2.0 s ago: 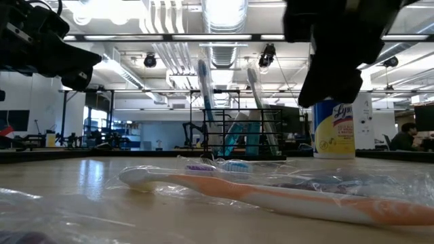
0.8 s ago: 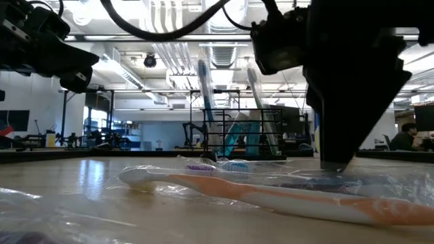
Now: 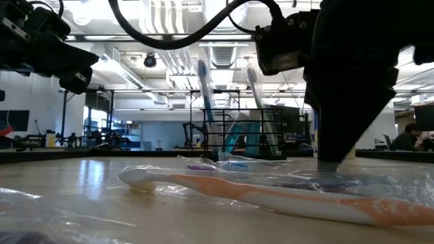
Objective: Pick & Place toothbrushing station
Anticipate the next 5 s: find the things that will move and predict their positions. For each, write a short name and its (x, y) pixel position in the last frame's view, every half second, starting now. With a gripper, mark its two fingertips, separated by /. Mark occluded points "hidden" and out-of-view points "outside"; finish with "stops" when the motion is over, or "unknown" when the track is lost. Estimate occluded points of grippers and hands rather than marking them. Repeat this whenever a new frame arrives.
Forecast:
blue and white wrapped toothbrush: (302, 171) (305, 73) (311, 37) (280, 22) (262, 12) hidden hidden hidden (229, 4) stops
robot's left gripper: (93, 64)/(92, 63) (91, 58)/(89, 57) (72, 35)/(70, 33) (109, 9)/outside outside outside outside outside outside outside outside
robot's right gripper: (320, 168)/(320, 168) (291, 60)/(291, 60) (303, 20)/(303, 21) outside outside outside outside outside outside outside outside

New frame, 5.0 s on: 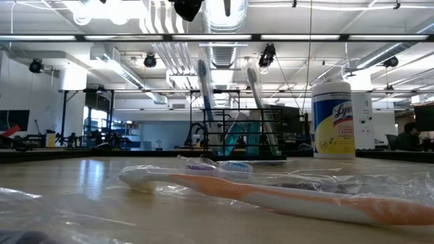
blue and white wrapped toothbrush: (227, 5) (242, 2) (285, 11) (288, 24) (280, 46) (273, 68) (269, 85) (267, 99) (267, 106) stops
robot's left gripper: outside outside outside (104, 23)/(104, 22) (101, 38)/(100, 38) (101, 36)/(100, 35) (100, 41)/(99, 40) (99, 42)/(98, 41) (99, 42)/(98, 41) (99, 42)/(98, 41) (98, 48)/(97, 47)
robot's right gripper: outside outside outside (277, 1)/(277, 2) (282, 28)/(282, 28) (264, 41)/(264, 42) (258, 65)/(258, 65) (254, 89)/(254, 89) (252, 91)/(255, 92) (255, 55)/(260, 61) (299, 28)/(299, 29)

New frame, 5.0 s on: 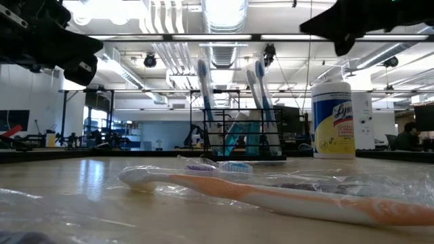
blue and white wrapped toothbrush: (305, 178) (305, 178) (305, 178) (305, 178) (305, 178) (305, 178) (305, 178) (310, 179) (310, 179) (311, 179) (315, 179)
purple and white wrapped toothbrush: (288, 182) (288, 182) (288, 182) (288, 182) (288, 182) (288, 182) (288, 182) (288, 182) (288, 182) (290, 182) (299, 182)
robot's right gripper: (299, 28)/(299, 29) (336, 23)/(335, 23) (345, 37)/(344, 37) (333, 30)/(333, 30) (308, 34)/(308, 34) (284, 70)/(286, 78) (285, 147)/(291, 150) (298, 154)/(301, 156) (291, 135)/(295, 143) (301, 175)/(303, 176) (309, 176)/(308, 175)

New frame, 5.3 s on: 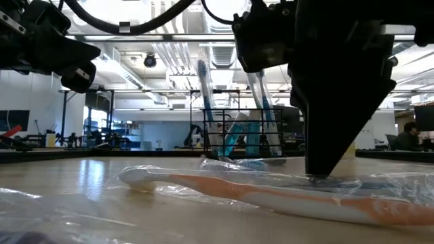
blue and white wrapped toothbrush: (317, 179) (302, 35) hidden hidden (244, 17) (224, 17) (224, 12) (224, 13) (222, 17) stops
robot's left gripper: (95, 55)/(94, 55) (95, 55)/(94, 54) (96, 55)/(94, 54) (109, 27)/(102, 19) (141, 46)/(131, 28) (181, 15)/outside (209, 5)/outside (217, 1)/outside outside outside outside
robot's right gripper: (309, 174)/(308, 174) (266, 21)/(266, 21) outside outside outside outside outside outside outside stops

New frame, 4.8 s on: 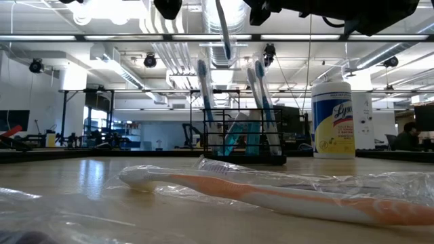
blue and white wrapped toothbrush: (221, 18) (222, 15) (215, 23) (207, 32) (199, 41) (204, 62) (209, 84) (214, 106) stops
robot's left gripper: outside outside outside outside (198, 18)/(198, 18) (201, 37)/(201, 36) (214, 63)/(215, 63) (217, 82)/(218, 82) (212, 66)/(214, 60) outside (96, 1)/outside
robot's right gripper: outside outside outside (291, 13)/(290, 13) (307, 19)/(307, 20) stops

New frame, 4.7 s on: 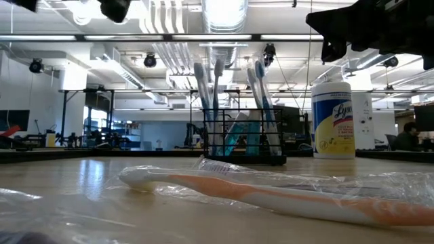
purple and white wrapped toothbrush: (304, 182) (304, 182) (304, 182) (304, 182) (304, 182) (304, 182) (301, 178) (281, 172) (269, 169) stops
orange and white wrapped toothbrush: (285, 197) (285, 197) (285, 197) (285, 197) (285, 197) (285, 197) (264, 184) hidden hidden hidden (377, 17)
robot's left gripper: outside (85, 19)/(85, 19) (77, 47)/(77, 47) (80, 47)/(79, 47) (79, 53)/(78, 52) (79, 53)/(78, 52) (80, 53)/(79, 52) (80, 53)/(79, 52) (80, 52)/(79, 51) (83, 50)/(82, 49) (90, 49)/(89, 49)
robot's right gripper: (306, 18)/(306, 18) (301, 28)/(301, 29) outside (204, 37)/(204, 37) (155, 113)/(170, 120) (160, 161)/(179, 161) (184, 195)/(191, 191) (169, 29)/(170, 30) outside outside outside

